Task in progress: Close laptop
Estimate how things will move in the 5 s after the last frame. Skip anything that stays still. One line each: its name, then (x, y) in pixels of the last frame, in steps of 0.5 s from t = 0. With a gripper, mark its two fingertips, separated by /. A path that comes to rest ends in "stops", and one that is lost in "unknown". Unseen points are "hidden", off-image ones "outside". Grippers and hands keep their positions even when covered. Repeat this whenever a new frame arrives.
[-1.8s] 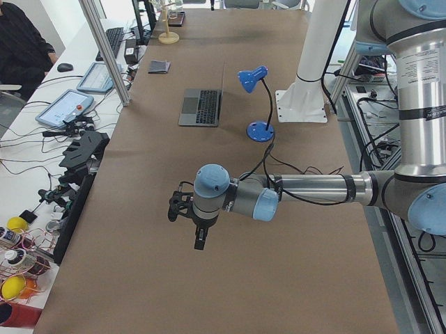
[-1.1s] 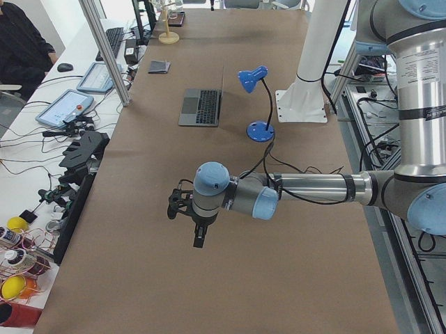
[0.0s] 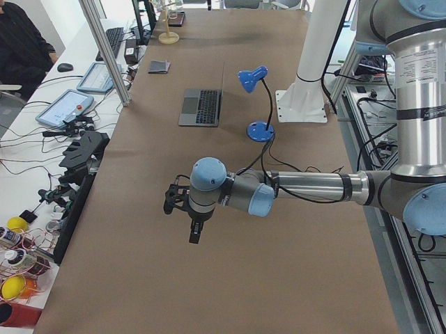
left gripper: (194, 244)/(194, 241) (182, 206)/(183, 204) (180, 172)/(180, 170) (197, 148)/(198, 146) (210, 134)/(211, 132) (220, 126)/(221, 125) (231, 119)/(231, 117) (233, 110)/(233, 108) (227, 99)/(227, 98) (214, 97)/(214, 96) (200, 97)/(200, 95)
right gripper: (209, 10)/(209, 10) (203, 15)/(203, 15) (202, 23)/(202, 22) (211, 36)/(212, 35) (221, 47)/(222, 45) (231, 55)/(232, 54) (241, 64)/(242, 63) (242, 68)/(242, 66) (233, 66)/(233, 64) (221, 66)/(221, 64) (208, 66)/(208, 65)

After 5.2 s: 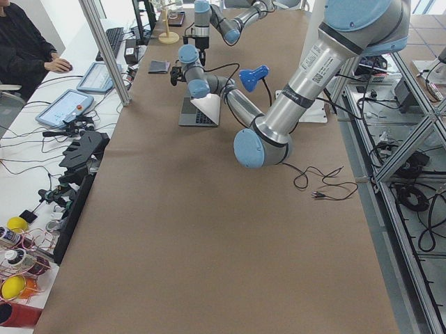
left gripper: (193, 97)/(193, 95) (186, 106)/(186, 104) (184, 112)/(184, 111) (184, 116)/(184, 115) (181, 112)/(181, 110) (176, 114)/(177, 113) (170, 149)/(171, 147) (164, 184)/(165, 182) (160, 217)/(161, 214) (171, 233)/(171, 230) (182, 249)/(182, 246)
right gripper: (203, 66)/(203, 65) (194, 75)/(194, 74) (189, 81)/(189, 79) (186, 84)/(186, 82) (185, 80)/(185, 79) (184, 73)/(184, 71) (188, 53)/(188, 52) (192, 34)/(192, 33) (196, 17)/(197, 16) (206, 15)/(207, 14) (216, 13)/(217, 12)

